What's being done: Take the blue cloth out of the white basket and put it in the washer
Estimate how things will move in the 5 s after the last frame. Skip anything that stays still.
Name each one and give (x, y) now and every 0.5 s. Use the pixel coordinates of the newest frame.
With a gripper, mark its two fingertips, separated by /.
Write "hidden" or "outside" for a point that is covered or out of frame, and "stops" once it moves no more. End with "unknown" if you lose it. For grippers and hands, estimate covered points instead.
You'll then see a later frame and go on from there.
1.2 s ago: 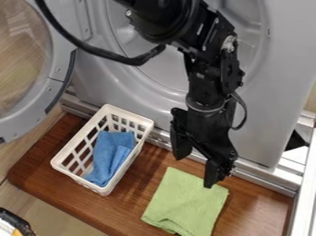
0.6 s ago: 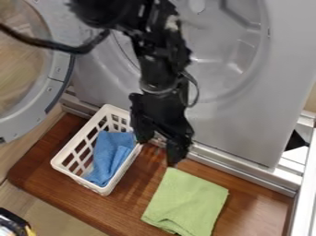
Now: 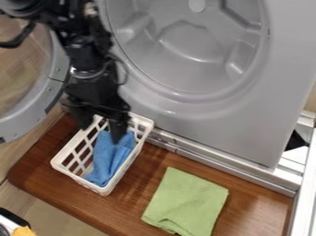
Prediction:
blue cloth: (111, 157) (111, 157) (110, 158) (110, 158) (108, 160) (103, 156) (122, 123) (160, 82) (178, 73) (190, 71) (193, 73)
white plastic basket: (103, 149) (103, 149) (103, 150) (103, 150) (101, 153) (96, 159) stops
black robot gripper: (84, 128)/(116, 142) (73, 139)/(105, 149) (84, 152)/(111, 159) (95, 162)/(115, 167) (96, 162)/(106, 165) (90, 154)/(99, 158) (109, 123)/(118, 126) (147, 82)/(155, 87) (162, 74)/(174, 78) (172, 74)/(189, 77) (173, 75)/(195, 78)

